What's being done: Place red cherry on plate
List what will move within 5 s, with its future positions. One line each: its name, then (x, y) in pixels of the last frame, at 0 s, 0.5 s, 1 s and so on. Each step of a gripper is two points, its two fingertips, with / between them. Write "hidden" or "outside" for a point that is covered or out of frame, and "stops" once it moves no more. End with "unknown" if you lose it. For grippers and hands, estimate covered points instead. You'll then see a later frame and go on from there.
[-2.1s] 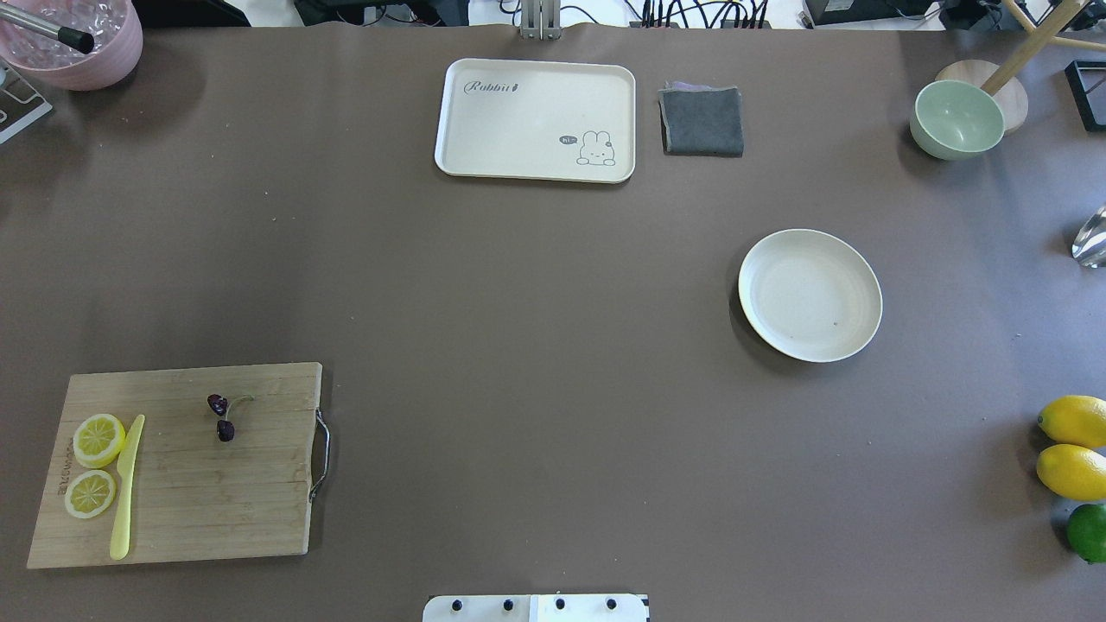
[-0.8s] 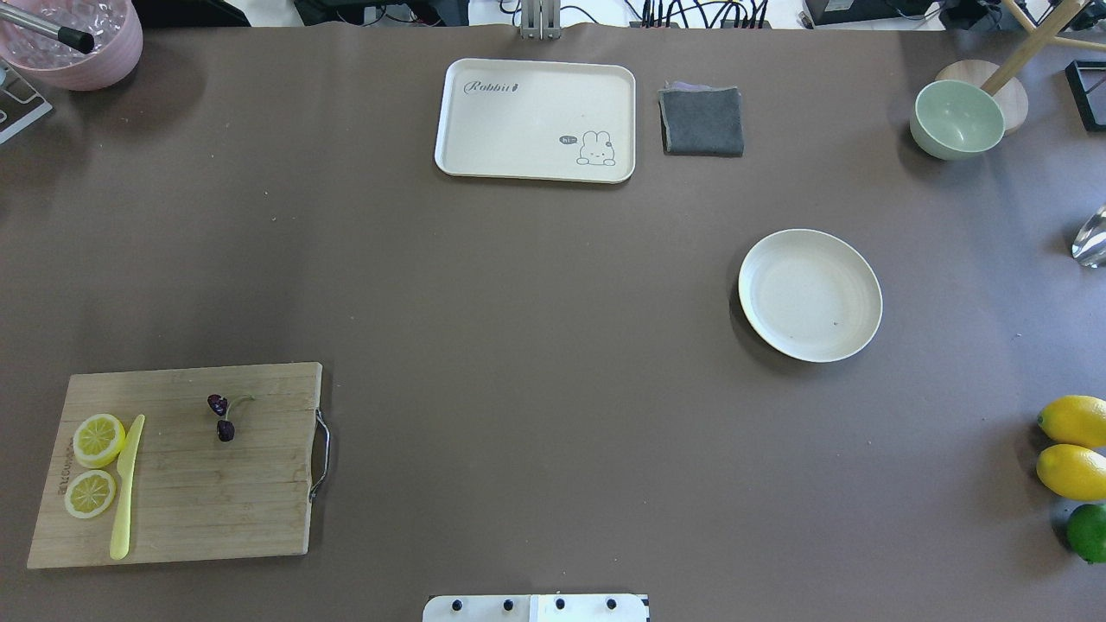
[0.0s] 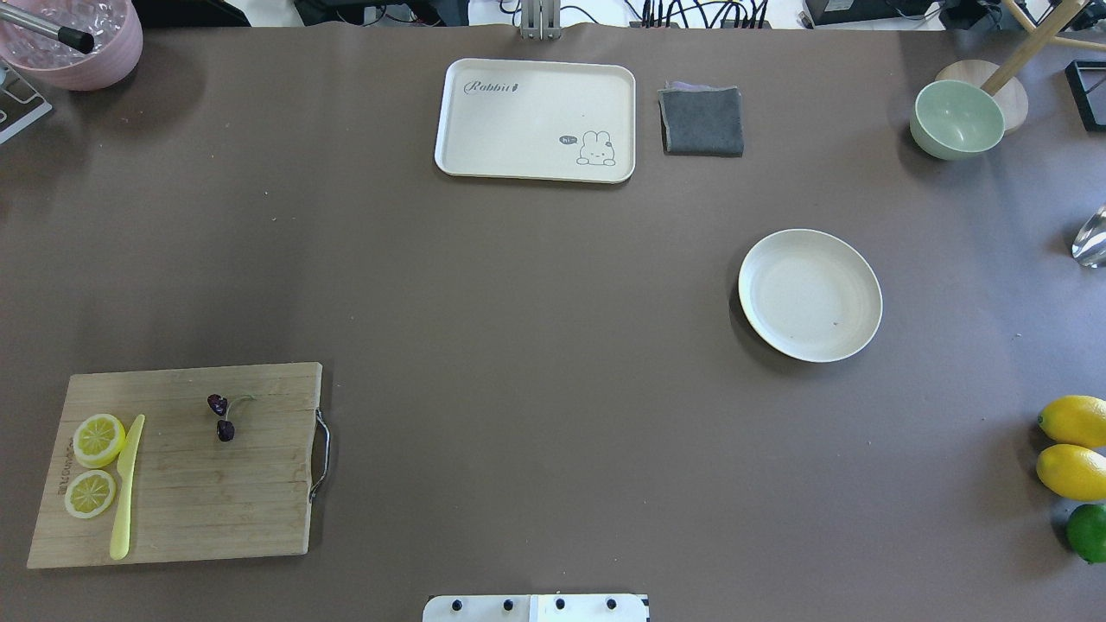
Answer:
robot's right gripper: outside outside outside outside outside outside outside outside outside (1073, 172)/outside (940, 205)/(999, 206)

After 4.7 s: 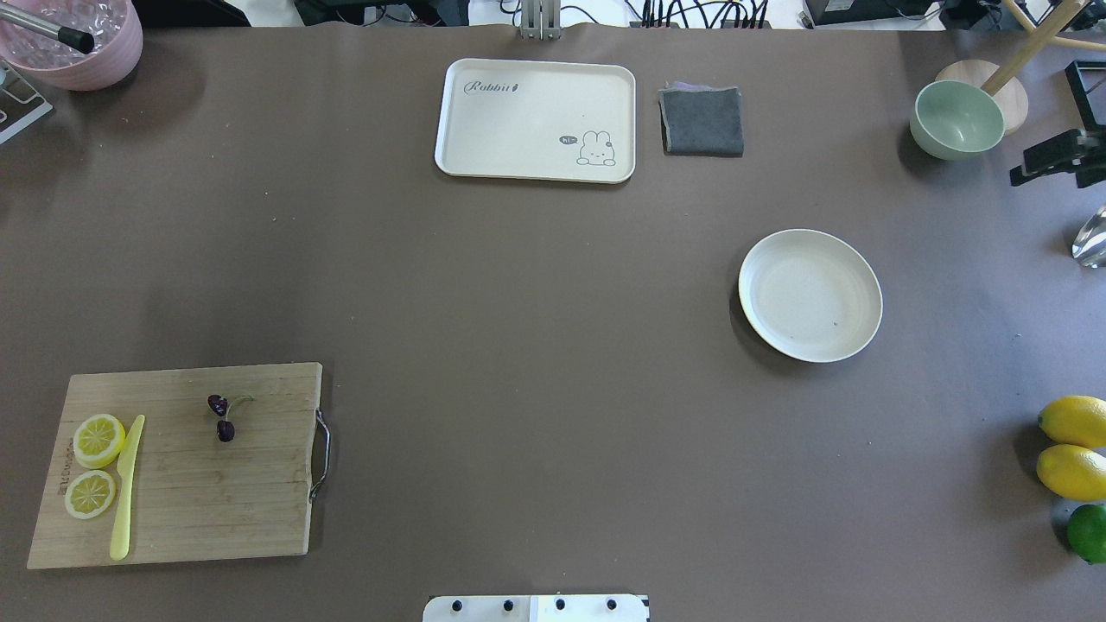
round cream plate: (810, 295) (810, 295) (810, 295) (810, 295) (800, 295) (743, 273) (679, 248) (595, 282) (531, 311) (524, 318) (524, 318)
robot's left gripper: outside outside outside outside outside outside outside outside outside (40, 116)/(97, 120) (201, 193)/(258, 192)
robot's right gripper: (1017, 180)/(1079, 181) (907, 222)/(964, 223) (849, 274)/(903, 273) (837, 286)/(882, 286) (847, 284)/(855, 284) (837, 267)/(841, 267) (749, 241)/(752, 242) (634, 276)/(637, 277) (596, 302)/(600, 302) (578, 305)/(605, 308) (594, 259)/(648, 270)

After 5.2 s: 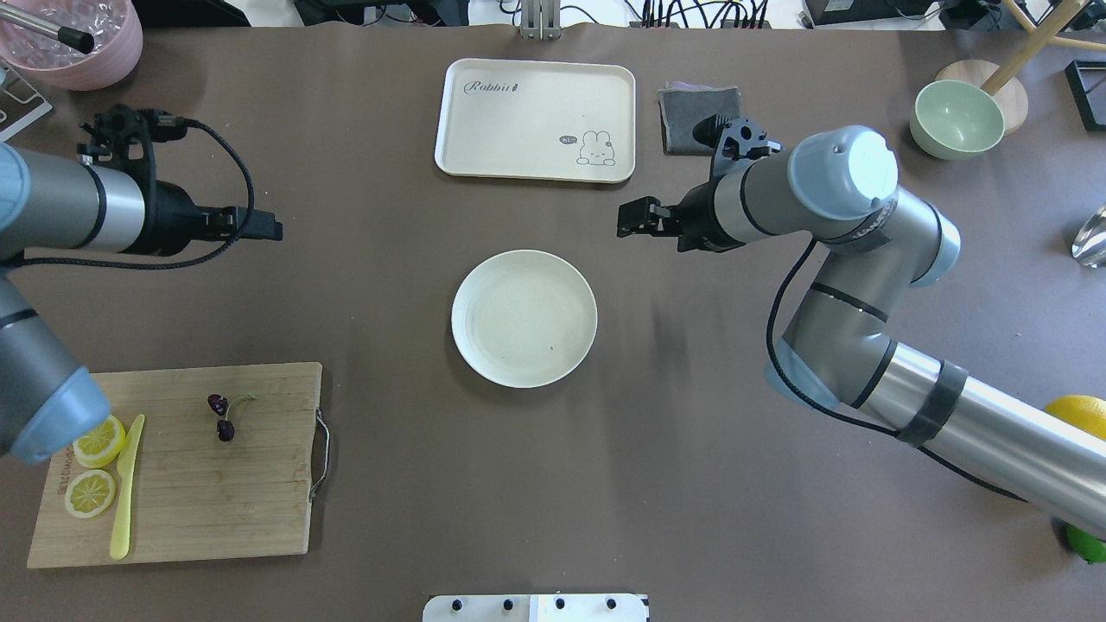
pair of dark red cherries: (223, 416) (223, 416) (223, 416) (223, 416) (223, 416) (223, 416) (228, 416) (224, 397) (271, 327) (393, 281) (506, 310)
robot's left gripper: (221, 238)/(282, 237) (207, 326)/(276, 326) (181, 381)/(248, 381) (194, 410)/(248, 409) (207, 415)/(245, 414) (212, 424)/(247, 424) (220, 429)/(238, 430) (223, 415)/(230, 415) (249, 344)/(257, 343) (396, 288)/(403, 288) (501, 325)/(508, 325)
robot's right gripper: (625, 229)/(681, 242) (710, 183)/(765, 195) (723, 176)/(777, 188) (724, 177)/(778, 189) (726, 180)/(781, 191) (733, 183)/(787, 195) (737, 186)/(791, 197) (739, 182)/(793, 194) (742, 182)/(796, 194) (749, 186)/(803, 198) (758, 186)/(811, 199)

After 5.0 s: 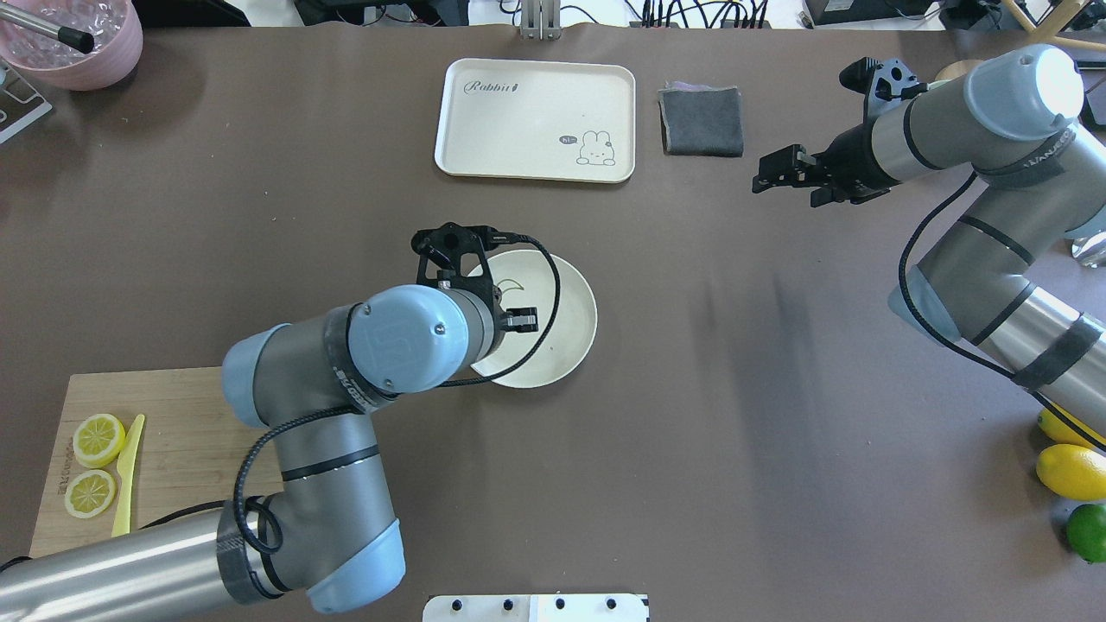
pair of dark red cherries: (503, 308) (525, 326) stops
robot's left gripper: (494, 320)/(502, 319) (525, 345)/(532, 345) (522, 333)/(530, 333) (466, 267)/(528, 271) (314, 131)/(384, 137) (114, 61)/(192, 74) outside outside outside outside outside
robot's right gripper: (757, 186)/(811, 199) (766, 181)/(820, 195) (770, 179)/(824, 193) (796, 161)/(851, 176) (926, 131)/(988, 134) outside outside outside outside outside outside

